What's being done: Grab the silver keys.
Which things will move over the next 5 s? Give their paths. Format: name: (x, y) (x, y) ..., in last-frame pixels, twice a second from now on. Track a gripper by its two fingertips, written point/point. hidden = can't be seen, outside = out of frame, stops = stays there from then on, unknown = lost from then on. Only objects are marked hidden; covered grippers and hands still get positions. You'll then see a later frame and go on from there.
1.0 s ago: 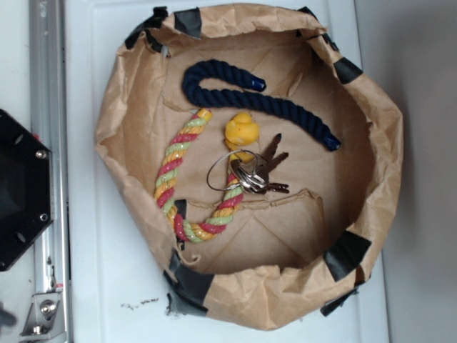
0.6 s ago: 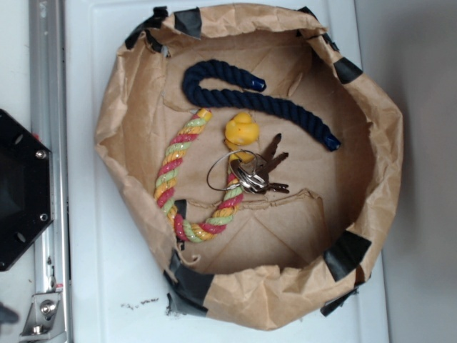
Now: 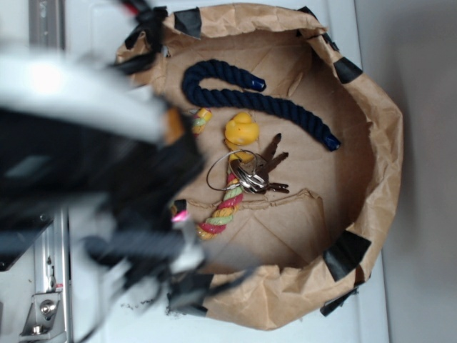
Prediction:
robot's right gripper: (151, 140)/(176, 237) (215, 123)/(249, 195) (216, 123)/(251, 194) (216, 123)/(251, 194) (202, 130)/(222, 198) (191, 127)/(209, 192) (183, 107)/(203, 173) (183, 131)/(202, 194) (209, 140)/(232, 200) (226, 139)/(250, 197) (222, 142)/(244, 199)

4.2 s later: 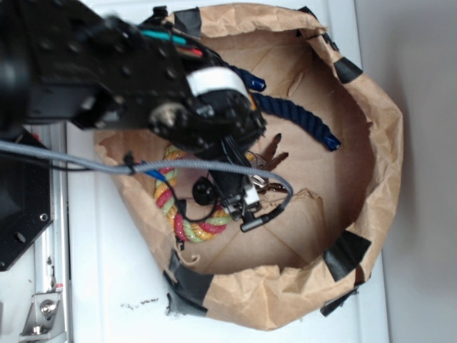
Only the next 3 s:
robot's right gripper: (218, 140)/(242, 199) (225, 139)/(249, 197) (219, 150)/(237, 199) (212, 167)/(219, 188) (229, 166)/(236, 182) (248, 165)/(259, 186) (258, 160)/(271, 180)

